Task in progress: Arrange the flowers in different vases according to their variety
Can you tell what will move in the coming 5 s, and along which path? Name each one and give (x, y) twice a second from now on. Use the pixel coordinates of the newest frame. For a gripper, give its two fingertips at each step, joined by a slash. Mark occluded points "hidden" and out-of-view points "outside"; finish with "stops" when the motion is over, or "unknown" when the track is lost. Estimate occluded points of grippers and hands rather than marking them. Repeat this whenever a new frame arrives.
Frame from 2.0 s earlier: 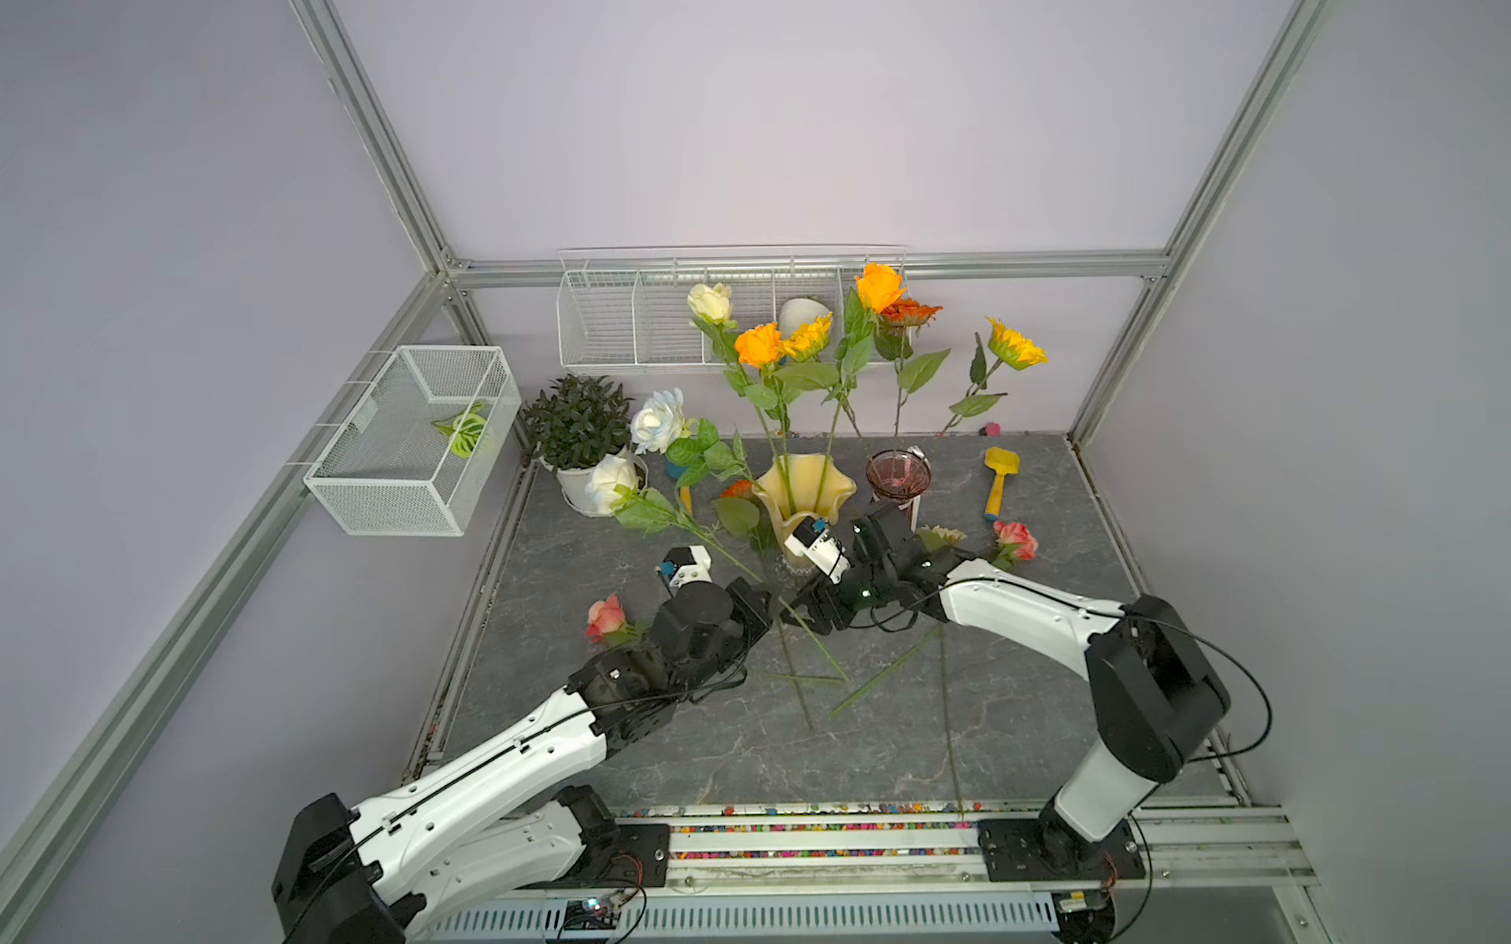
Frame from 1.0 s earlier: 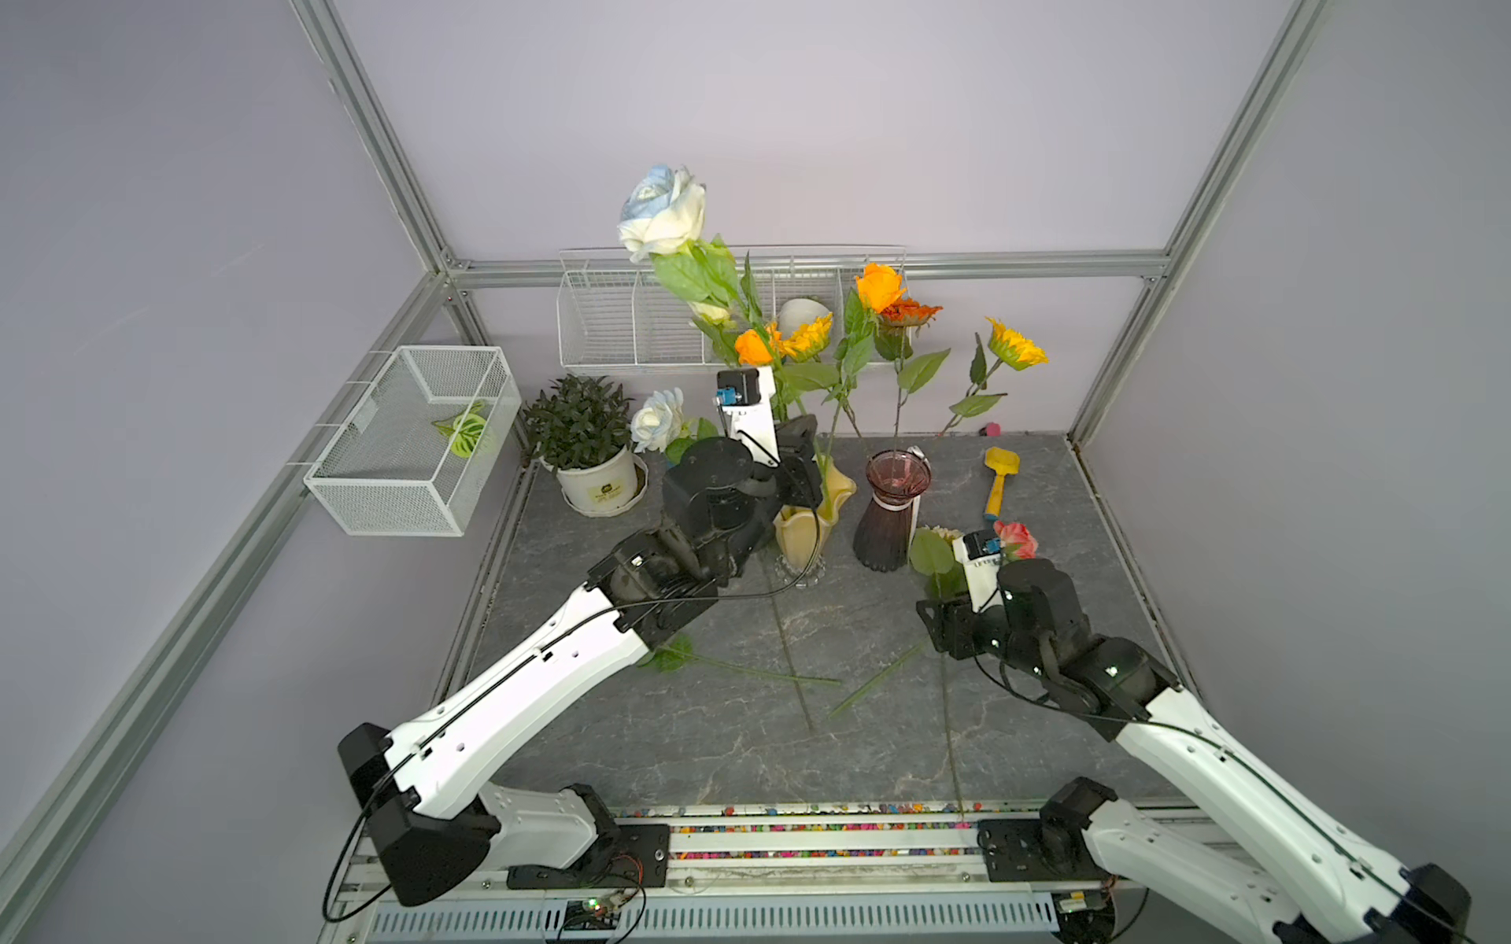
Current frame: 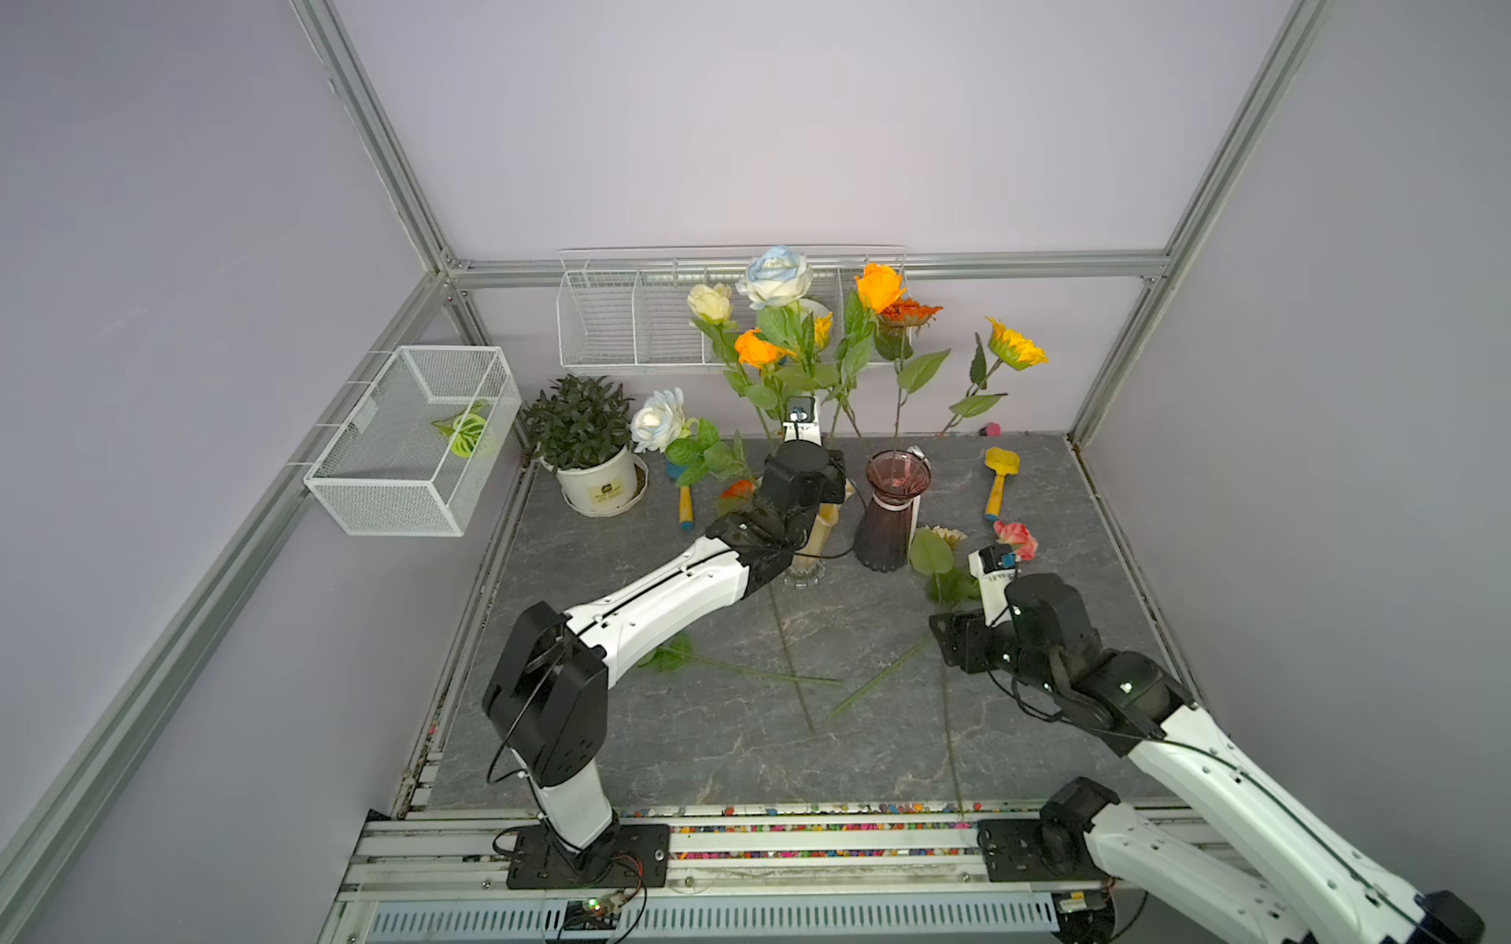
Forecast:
blue and white rose: (791, 359) (796, 411) stops
cream sunflower: (942, 637) (942, 637) (942, 637) (942, 637) (938, 639) (993, 591) (1084, 367) (1043, 227) (945, 308) (929, 387) (935, 392)
robot's left gripper: (820, 441)/(823, 441) (819, 484)/(858, 487) (801, 532)/(847, 535) (764, 576)/(809, 577) (749, 582)/(793, 581) (750, 584)/(799, 582) (755, 606)/(806, 597) (752, 627)/(800, 610) (752, 634)/(796, 614) (737, 653)/(785, 619) (691, 691)/(724, 634)
robot's right gripper: (930, 619)/(970, 615) (939, 622)/(982, 619) (948, 630)/(987, 639) (931, 646)/(962, 651) (935, 631)/(935, 631) (976, 599)/(978, 600) (1069, 461)/(1072, 461) (983, 255)/(986, 255) (921, 350)/(923, 351) (925, 405)/(960, 405) (874, 533)/(902, 518)

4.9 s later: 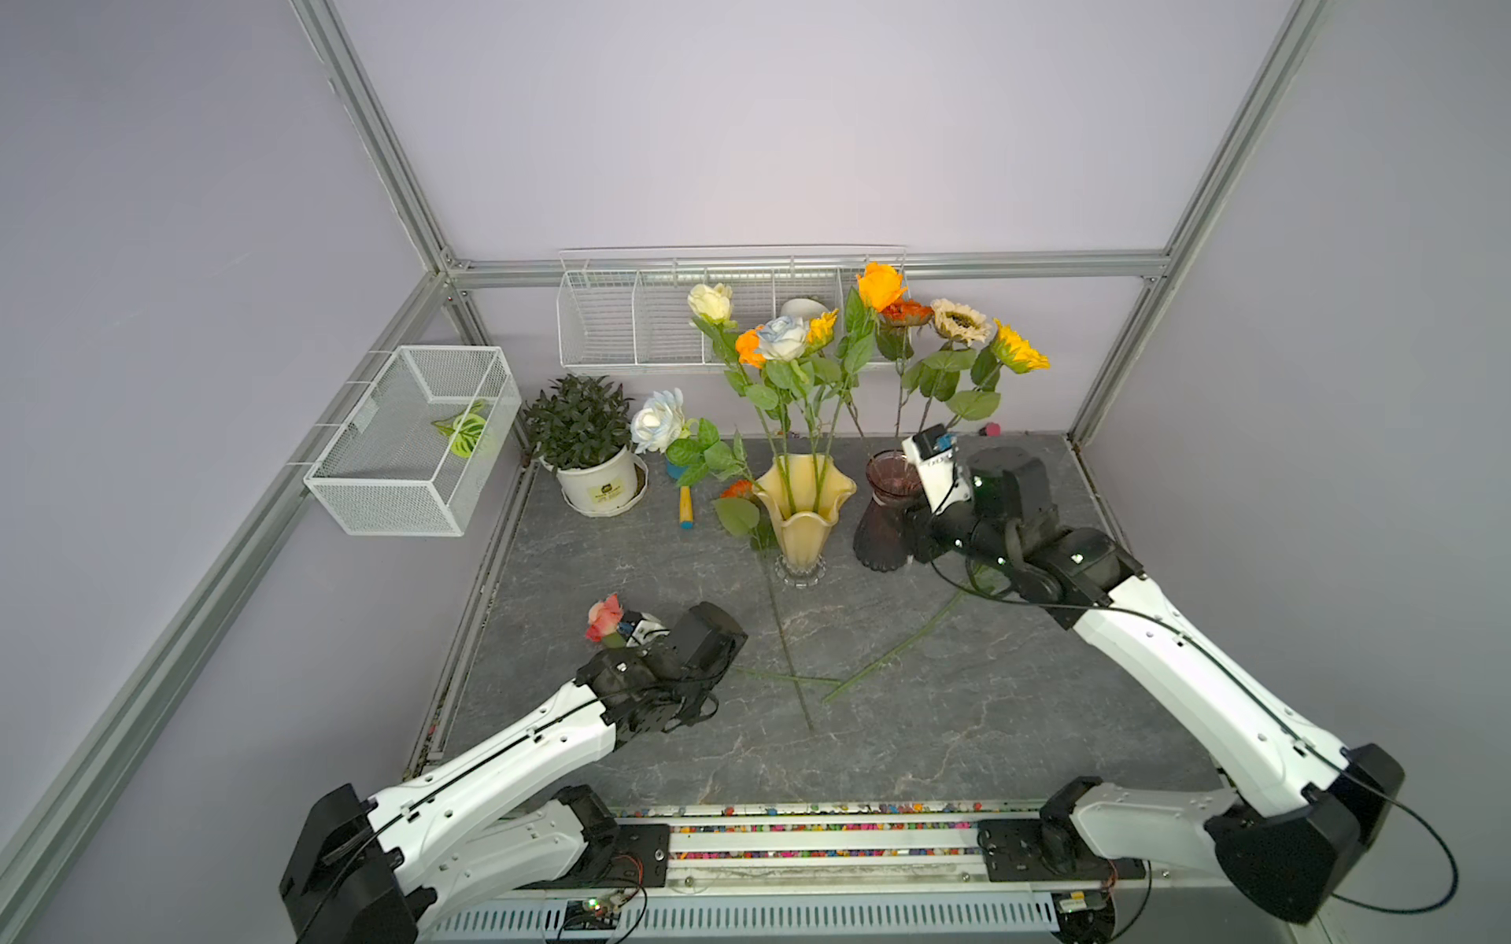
pink rose: (687, 654) (687, 654) (687, 656) (685, 662) (685, 624) (691, 576) (715, 500) (756, 342) (792, 290) (812, 337) (803, 401)
robot's left gripper: (696, 686)/(731, 630) (692, 677)/(715, 622) (691, 690)/(706, 642) (703, 668)/(703, 667) (702, 659)/(703, 657) (696, 606)/(697, 605) (734, 555)/(736, 554) (829, 446)/(831, 446) (779, 293)/(781, 293) (818, 381)/(820, 381) (800, 433)/(831, 435)
robot's right gripper: (882, 508)/(911, 495) (866, 587)/(889, 572) (861, 595)/(881, 582) (851, 615)/(868, 602) (859, 621)/(875, 608) (875, 620)/(890, 605) (920, 595)/(940, 589) (935, 598)/(956, 595) (935, 601)/(955, 601) (926, 599)/(947, 601) (936, 605)/(980, 620)

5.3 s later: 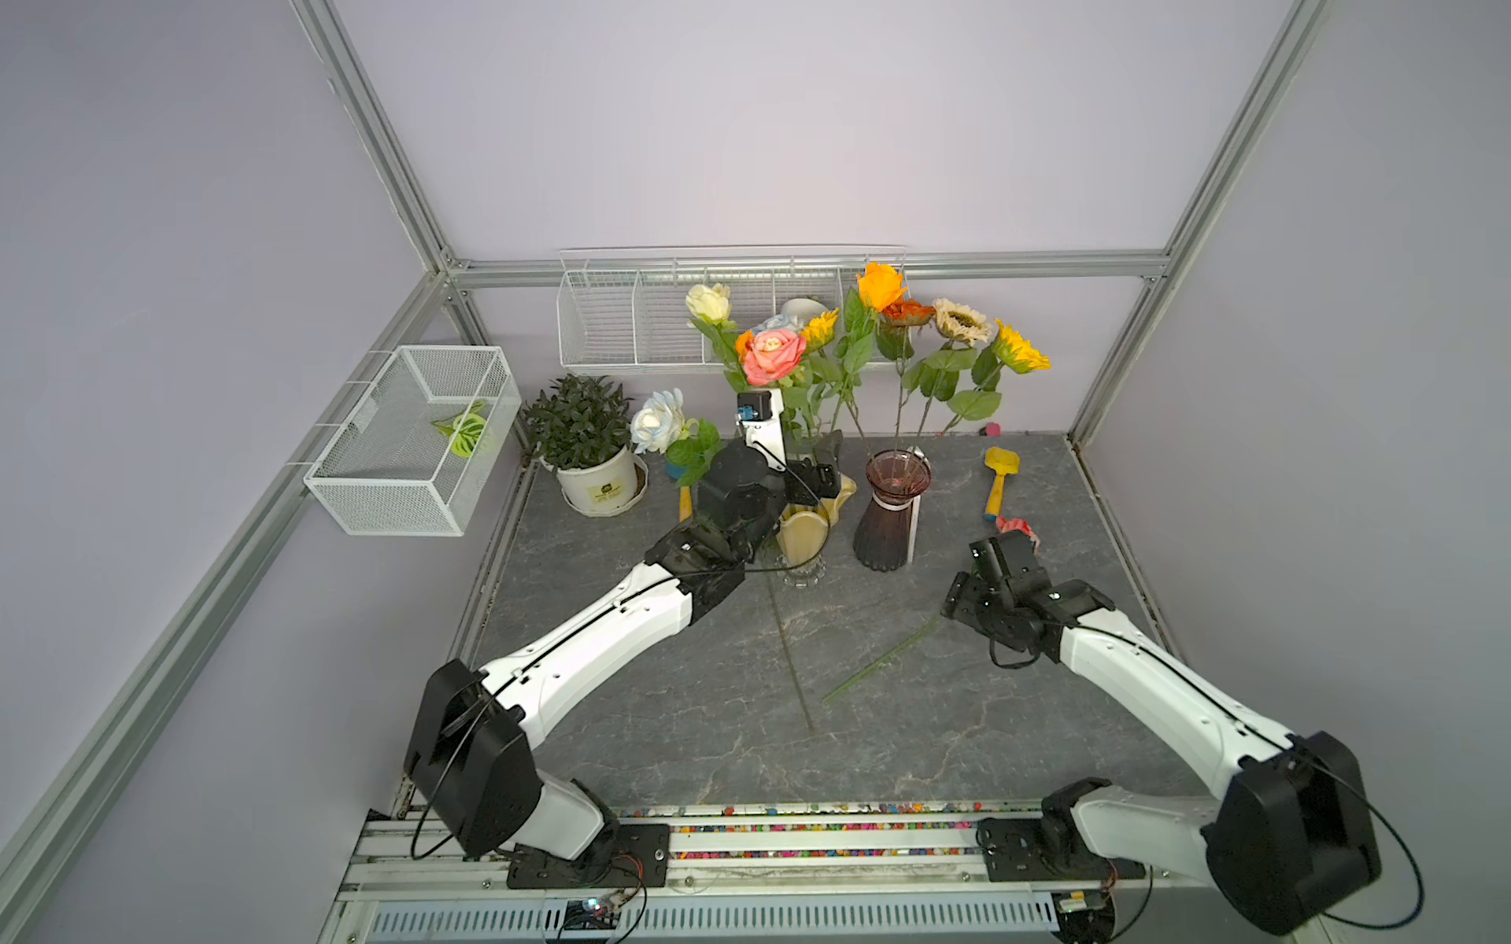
pink rose: (789, 418) (786, 418) (786, 418) (786, 418) (786, 418) (786, 418) (786, 418) (786, 418) (783, 419) (765, 424) (758, 425)
pink rose: (954, 599) (954, 599) (954, 599) (966, 595) (1026, 563) (1101, 420) (1014, 292) (865, 245) (821, 344) (825, 369) (822, 371)
robot's left gripper: (779, 431)/(840, 435) (794, 495)/(858, 504) (769, 549)/(834, 549) (735, 613)/(799, 602) (713, 646)/(766, 617) (734, 623)/(779, 594) (746, 616)/(783, 591) (756, 617)/(782, 599) (765, 612)/(766, 611) (759, 609)/(760, 608) (751, 613)/(776, 595)
robot's right gripper: (951, 597)/(993, 621) (948, 591)/(985, 616) (945, 588)/(970, 604) (960, 590)/(962, 592) (1020, 548)/(1021, 549) (1094, 460)/(1097, 461) (960, 294)/(962, 294) (857, 266)/(859, 266) (822, 389)/(832, 388) (824, 411)/(867, 402) (848, 477)/(893, 461)

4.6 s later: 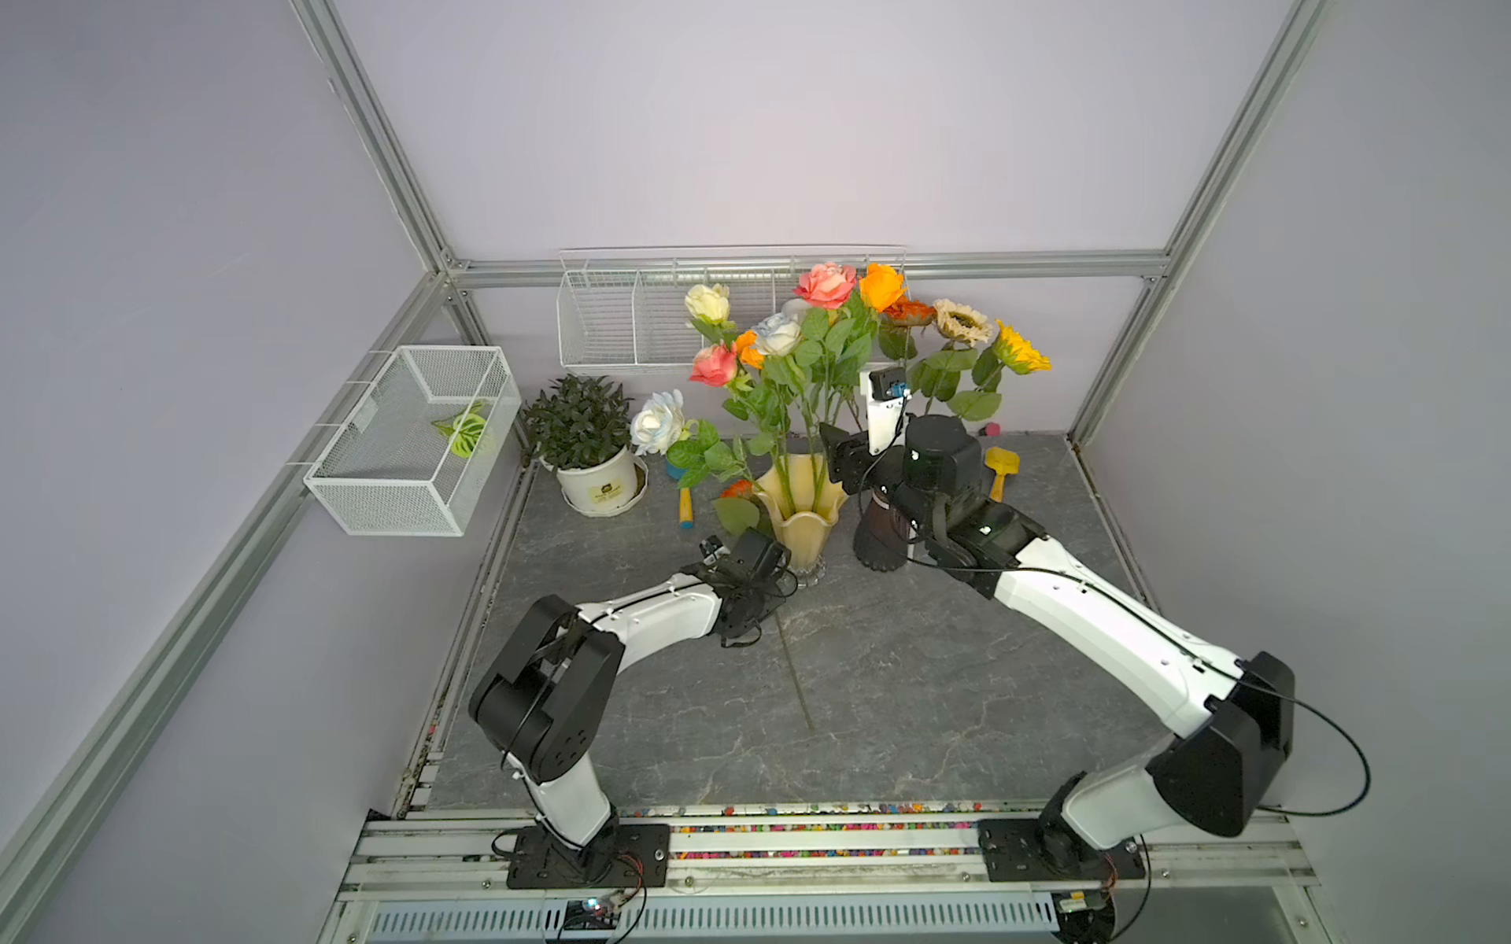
orange sunflower: (765, 581) (765, 581) (765, 581) (769, 581) (770, 581) (765, 582) (757, 585) (748, 588) (727, 597) (744, 602) (745, 600)
robot's left gripper: (759, 605)/(760, 604) (753, 619)/(781, 600) (757, 617)/(782, 605) (760, 626)/(778, 618) (763, 618)/(786, 606) (772, 633)/(794, 623) (757, 644)/(780, 634) (754, 652)/(758, 651) (747, 658)/(749, 658) (755, 624)/(756, 623) (716, 656)/(742, 644)
robot's right gripper: (822, 424)/(867, 412) (859, 486)/(904, 471) (908, 526)/(949, 515) (946, 550)/(980, 544) (948, 556)/(980, 551) (969, 565)/(1000, 562) (982, 572)/(1009, 570) (991, 573)/(1014, 571) (989, 572)/(1011, 570) (986, 569)/(1008, 568) (964, 569)/(988, 567)

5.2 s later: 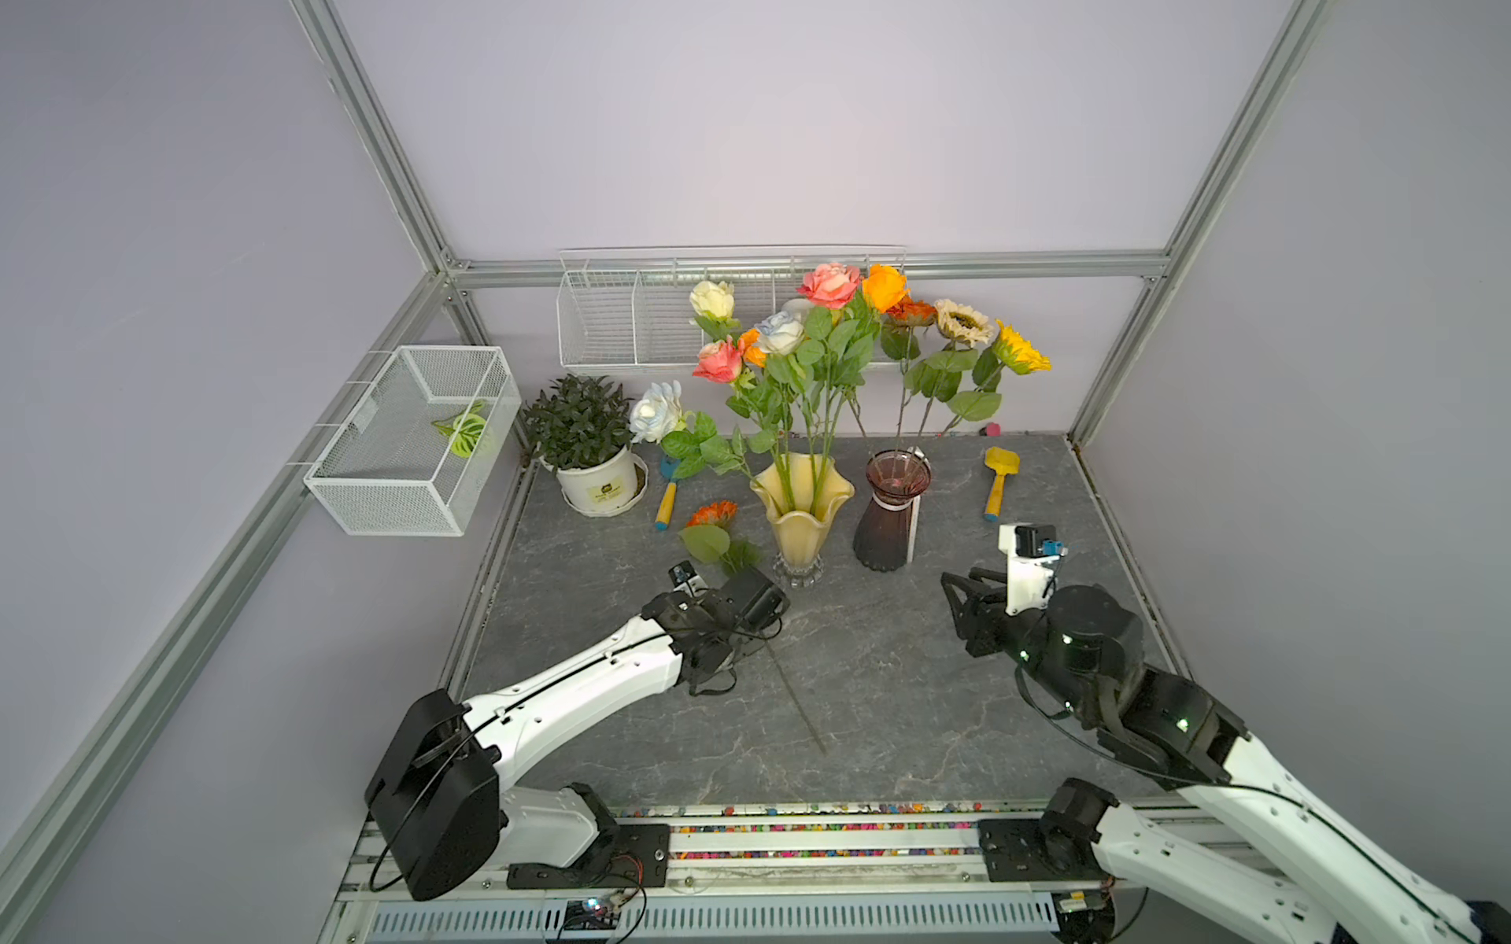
orange sunflower: (746, 599) (745, 599) (744, 599) (746, 599) (742, 607) (725, 625) (679, 608) (600, 540) (642, 276) (824, 201) (881, 222)
robot's left gripper: (710, 651)/(744, 631) (732, 610)/(761, 595) (732, 608)/(750, 600) (744, 599)/(751, 597) (742, 607)/(744, 606) (727, 630)/(729, 629) (703, 651)/(705, 649) (638, 571)/(640, 569) (698, 358)/(702, 356) (834, 264)/(838, 265) (890, 267)/(894, 267)
robot's right gripper: (942, 576)/(968, 572) (932, 580)/(958, 576) (934, 577)/(961, 573) (917, 589)/(940, 577) (910, 597)/(933, 585) (905, 599)/(928, 586) (901, 604)/(923, 591) (907, 603)/(930, 590) (947, 597)/(974, 590) (954, 595)/(982, 589) (958, 595)/(988, 587)

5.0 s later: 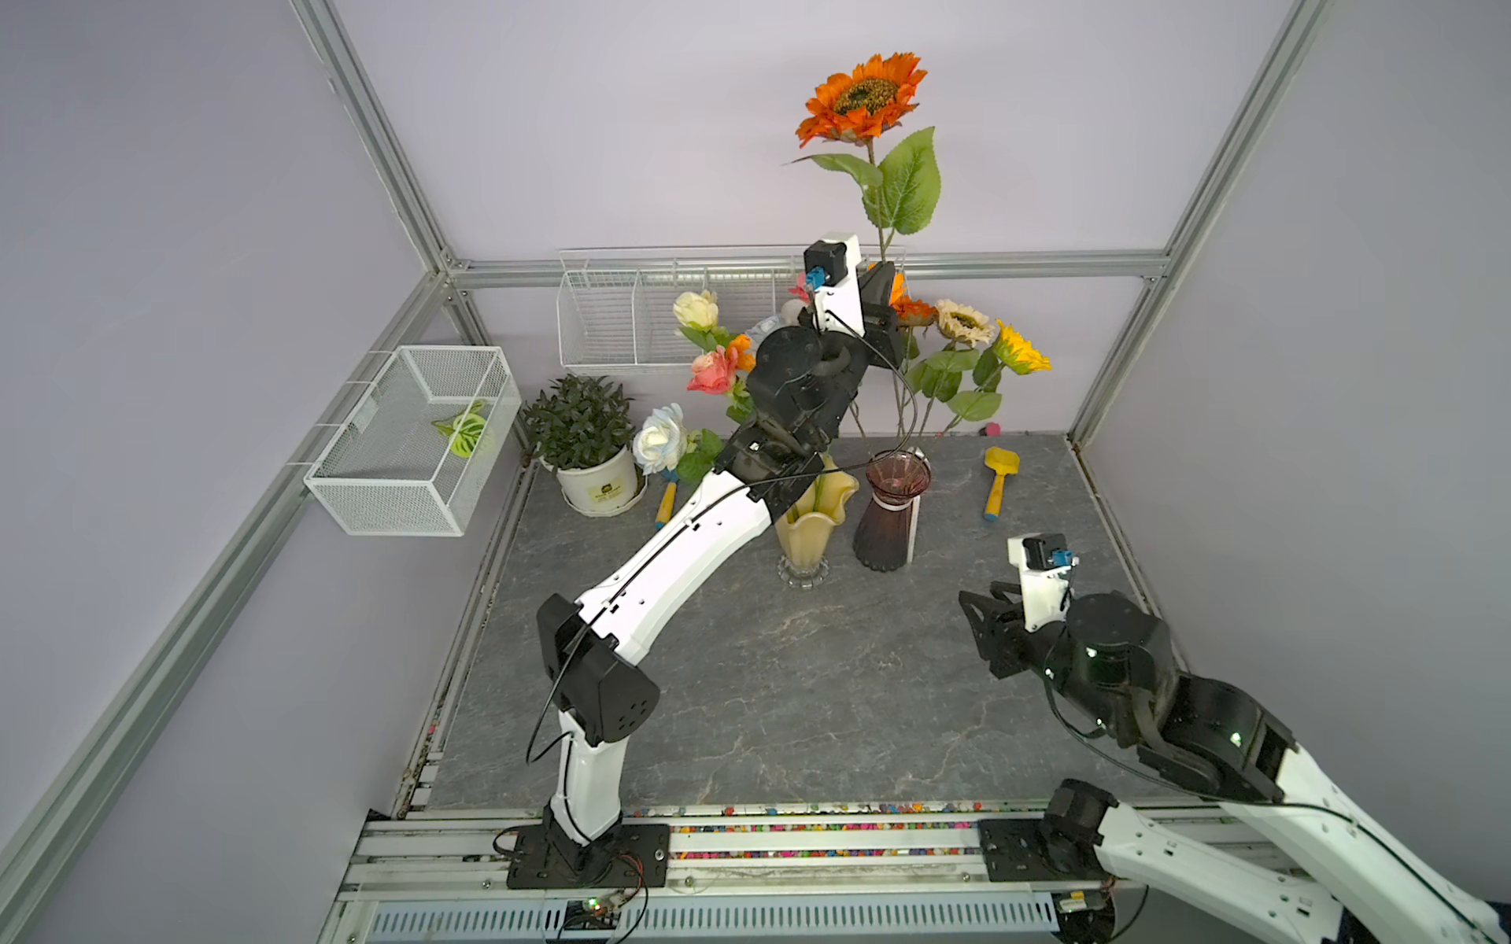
orange sunflower: (881, 222) (899, 289) (896, 376) (890, 396) stops
robot's left gripper: (890, 267)/(894, 267) (906, 315)/(909, 316) (901, 410)/(904, 411) (872, 435)/(931, 447) (846, 502)/(912, 518) (588, 582)/(649, 552) (560, 586)/(622, 560) (545, 607)/(604, 583) (562, 559)/(618, 547) (572, 561)/(629, 552) (572, 561)/(629, 552)
robot's right gripper: (958, 595)/(988, 587) (967, 587)/(997, 580) (968, 576)/(997, 566) (957, 580)/(986, 569) (957, 580)/(986, 569) (973, 605)/(1004, 602) (1045, 591)/(1072, 602) (1017, 585)/(1044, 593) (1005, 563)/(1033, 568) (981, 562)/(1036, 567) (981, 562)/(1037, 567)

